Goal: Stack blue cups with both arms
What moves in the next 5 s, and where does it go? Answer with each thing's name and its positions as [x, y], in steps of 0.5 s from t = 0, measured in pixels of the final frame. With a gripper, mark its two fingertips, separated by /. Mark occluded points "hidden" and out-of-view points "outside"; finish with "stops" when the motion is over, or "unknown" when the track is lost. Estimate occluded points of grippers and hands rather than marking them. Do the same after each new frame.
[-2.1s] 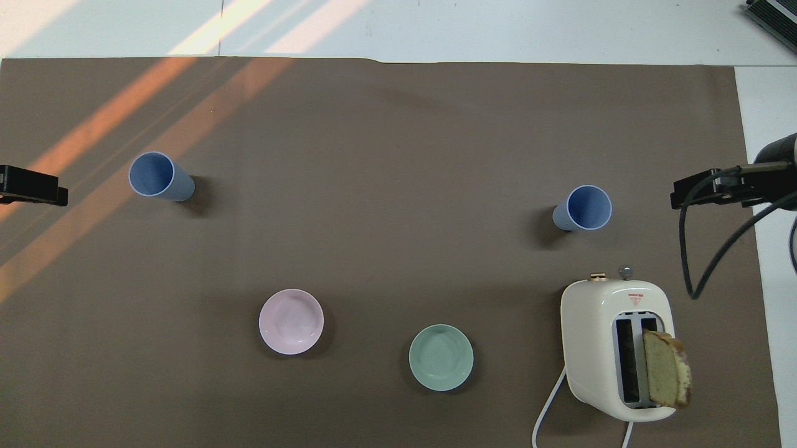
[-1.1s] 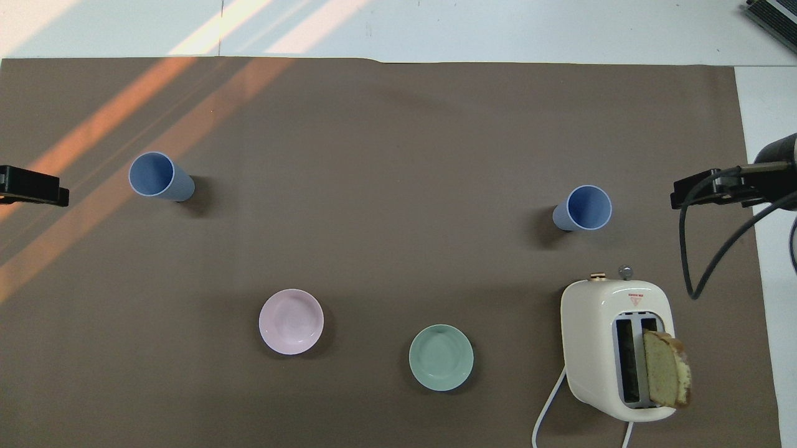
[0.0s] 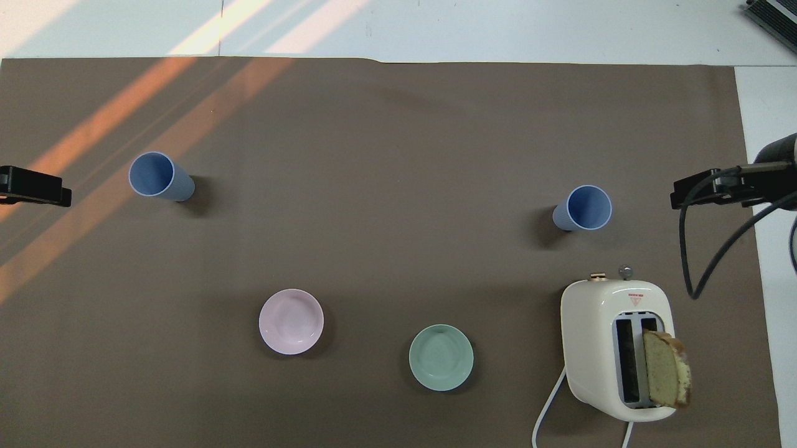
robot's left gripper: [61, 197]/outside [61, 194]/outside [60, 192]/outside [61, 188]/outside [59, 189]/outside [60, 188]/outside [63, 188]/outside [66, 191]/outside [67, 191]/outside [75, 173]/[7, 170] [103, 160]/[43, 155]

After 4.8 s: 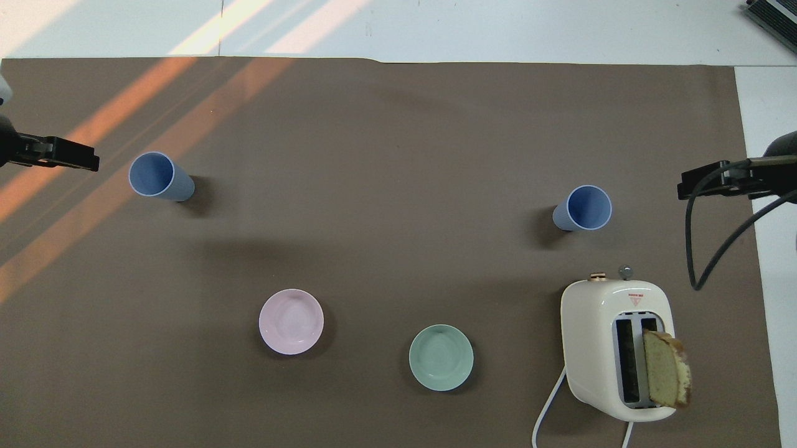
blue cup: [159, 177] [159, 177] [159, 177] [161, 180] [163, 178] [242, 180] [327, 199] [369, 207] [382, 207] stops
robot's left gripper: [90, 162]/[26, 158] [128, 165]/[74, 159] [155, 175]/[115, 172] [158, 182]/[140, 181] [144, 179]/[143, 178] [231, 182]/[229, 182] [325, 208]/[323, 208] [364, 219]/[361, 220] [372, 203]/[340, 212] [303, 205]/[249, 210] [188, 191]/[129, 187]
robot's right gripper: [749, 191]/[683, 191] [749, 191]/[683, 191] [749, 191]/[683, 191] [749, 191]/[683, 192] [749, 191]/[683, 192] [750, 191]/[684, 191] [760, 192]/[693, 191] [761, 192]/[694, 191] [760, 192]/[694, 191] [757, 197]/[696, 192] [692, 196]/[641, 194]

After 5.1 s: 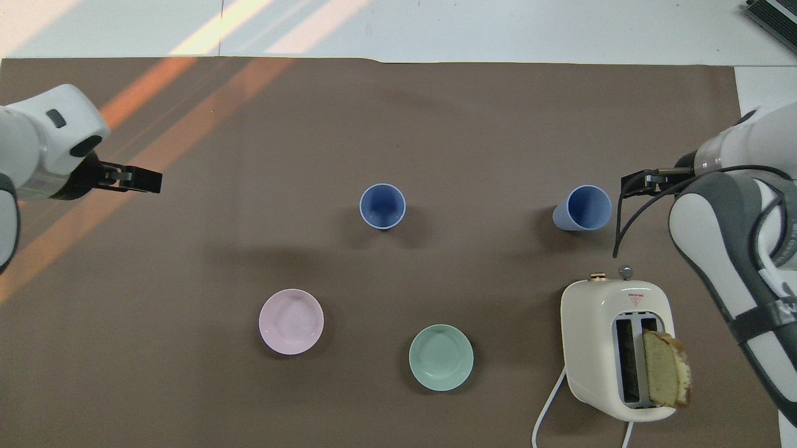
blue cup: [583, 209] [583, 209] [583, 207] [578, 194] [537, 183] [430, 196] [395, 194] [385, 189] [383, 197] [382, 204] [382, 204]
robot's left gripper: [155, 185]/[95, 179] [64, 172]/outside [72, 177]/[7, 172] [96, 188]/[33, 183] stops
robot's right gripper: [675, 193]/[626, 192] [633, 192]/[588, 191] [614, 199]/[590, 198] [607, 194]/[605, 194] [563, 179]/[560, 179] [445, 204]/[442, 204] [415, 200]/[412, 199] [410, 191]/[407, 190] [411, 200]/[408, 199] [420, 196]/[396, 193] [501, 179]/[446, 174]

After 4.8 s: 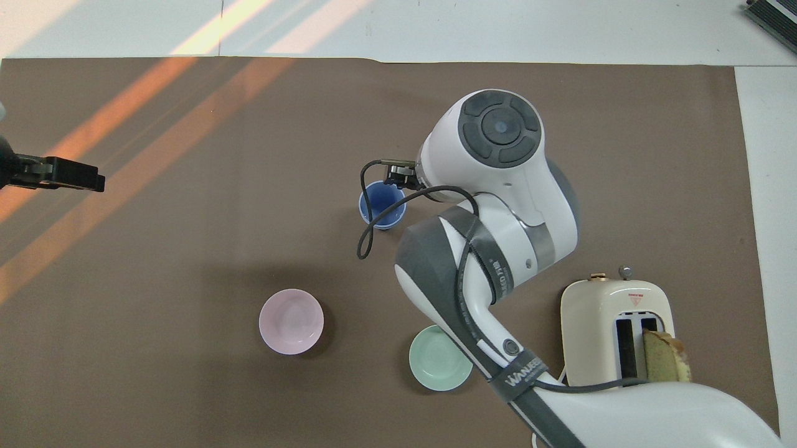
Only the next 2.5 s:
robot's left gripper: [96, 183]/[31, 181] [97, 183]/[32, 181] [93, 184]/[28, 180] [73, 199]/[5, 191] stops
robot's right gripper: [449, 191]/[403, 184] [578, 163]/[517, 164] [698, 156]/[628, 155] [740, 168]/[673, 169] [743, 175]/[677, 176] [741, 174]/[675, 176]

